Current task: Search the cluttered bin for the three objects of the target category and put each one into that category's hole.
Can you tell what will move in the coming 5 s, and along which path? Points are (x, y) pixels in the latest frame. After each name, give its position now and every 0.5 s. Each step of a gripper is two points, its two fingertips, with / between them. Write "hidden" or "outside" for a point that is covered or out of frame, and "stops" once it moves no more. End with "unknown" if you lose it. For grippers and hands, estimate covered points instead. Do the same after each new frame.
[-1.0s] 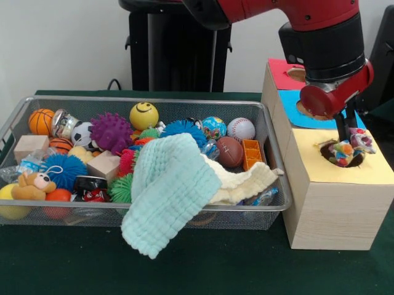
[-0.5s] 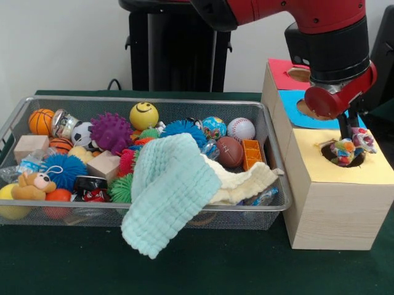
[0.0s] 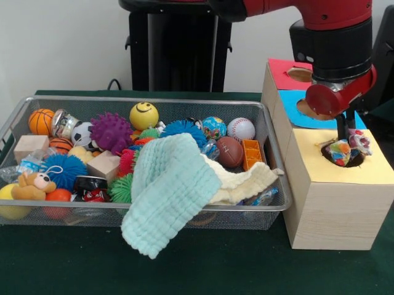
colourful crumpled wrapper: (349, 147) (346, 150) (341, 153) (340, 157) (341, 159) (341, 159) (341, 159) hidden hidden hidden hidden
gripper: (348, 142)/(348, 142) (345, 145)/(345, 145) (332, 152)/(331, 152) (331, 153)/(329, 155) (341, 151)/(330, 160) (341, 151)/(330, 160) (341, 151)/(330, 160) (337, 154)/(333, 157) (334, 156)/(334, 156) (336, 154)/(336, 154) (341, 140)/(341, 140)

